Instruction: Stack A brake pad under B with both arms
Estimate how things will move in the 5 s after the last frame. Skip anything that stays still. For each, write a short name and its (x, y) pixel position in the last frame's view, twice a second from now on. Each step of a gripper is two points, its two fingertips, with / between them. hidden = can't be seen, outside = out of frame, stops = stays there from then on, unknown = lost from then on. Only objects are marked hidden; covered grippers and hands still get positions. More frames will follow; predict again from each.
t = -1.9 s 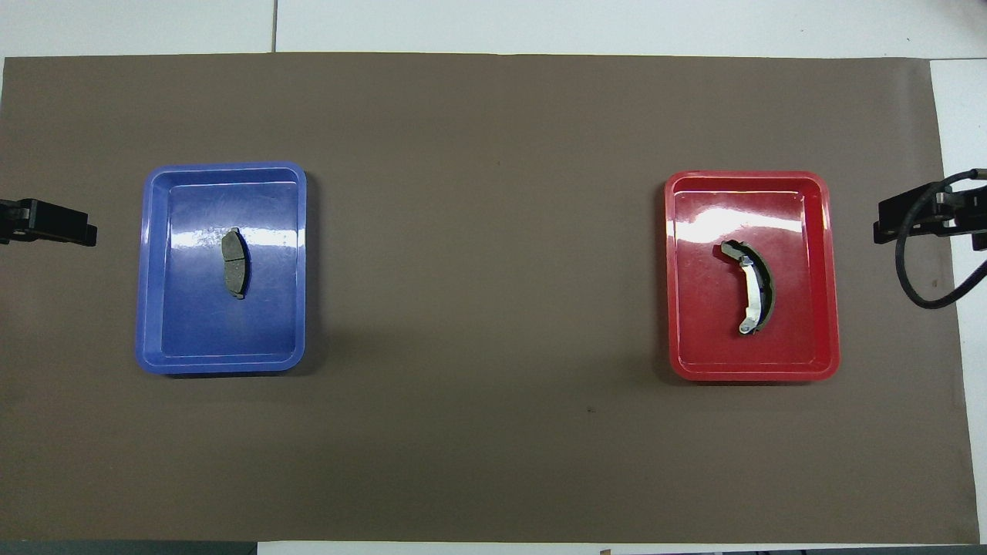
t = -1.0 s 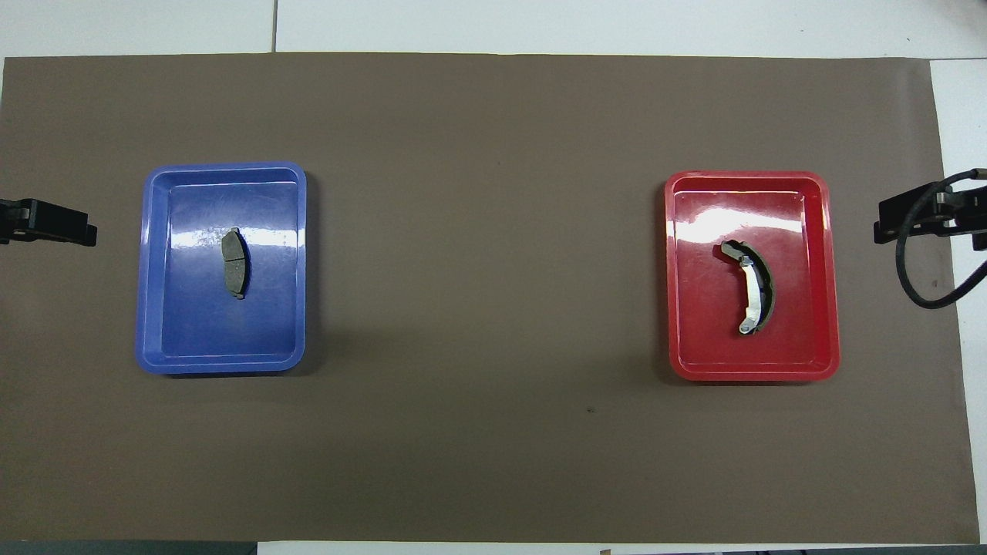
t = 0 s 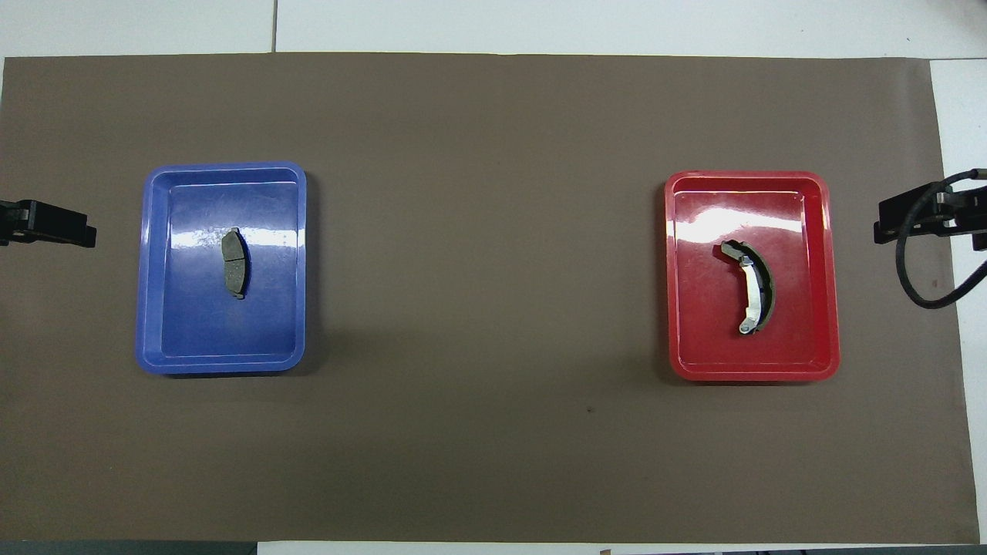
small dark brake pad: (234, 264) (234, 264) (234, 264) (234, 264) (234, 264) (234, 264) (242, 248) (314, 247) (421, 271) hidden hidden
robot's left gripper: (79, 234)/outside (112, 226)/(33, 222) (186, 221)/(120, 218) (235, 245)/(178, 244) (252, 252)/(198, 252) (251, 257)/(210, 257) (234, 262)/(211, 262) (316, 233)/(292, 230) (434, 268)/(411, 267) (473, 276)/(451, 275) (475, 280)/(453, 278)
robot's right gripper: (978, 238)/(884, 232) (979, 239)/(884, 232) (979, 239)/(884, 232) (979, 239)/(885, 232) (979, 239)/(885, 232) (980, 239)/(885, 232) (980, 239)/(886, 232) (961, 235)/(873, 228) (859, 264)/(793, 269) (806, 275)/(751, 285) (790, 281)/(738, 294)

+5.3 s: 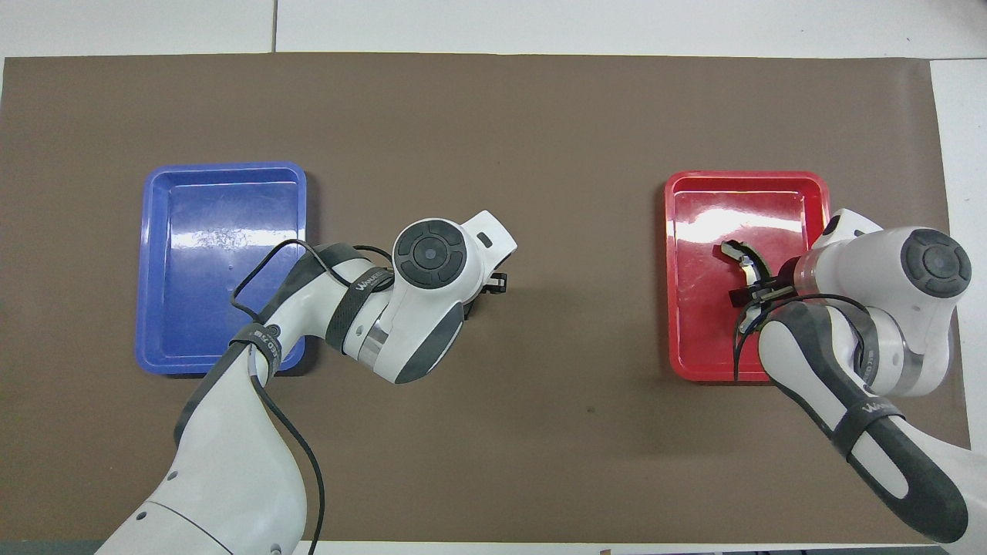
curved silver and dark brake shoe: (751, 285) (751, 288) (730, 263) (623, 265) (519, 274) (478, 280) (472, 284) stops
robot's left gripper: (477, 280)/(446, 278) (399, 257)/(339, 260) (225, 253)/(162, 244) (130, 273)/(56, 265) (97, 255)/(15, 244) (101, 255)/(21, 245) (101, 255)/(20, 245) (76, 254)/outside (89, 255)/(8, 247) (93, 260)/(12, 251) (90, 249)/(7, 240)
robot's right gripper: (787, 280)/(738, 294) (769, 284)/(746, 291) (764, 265)/(737, 267) (636, 274)/(608, 273) (534, 279)/(508, 276) (503, 285)/(478, 282) (499, 288)/(474, 285) (499, 286)/(474, 284) (496, 287)/(471, 285) (503, 286)/(461, 283) (538, 264)/(482, 257)

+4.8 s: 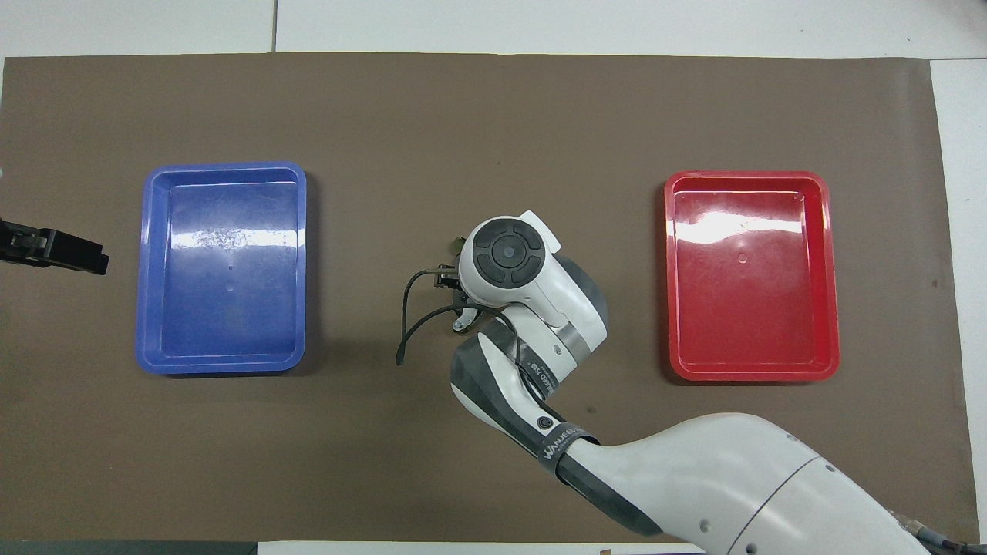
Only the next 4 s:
robot's left gripper: (92, 261)/(10, 252) (89, 240)/(7, 231) (94, 245)/(11, 245) stops
robot's right gripper: (513, 286)/(459, 281) (660, 210)/(596, 197) (832, 209)/(752, 195) (977, 265)/(883, 247) (981, 252)/(889, 241) (976, 251)/(885, 237) (974, 251)/(882, 239) (952, 249)/(861, 240) (943, 247)/(851, 240)

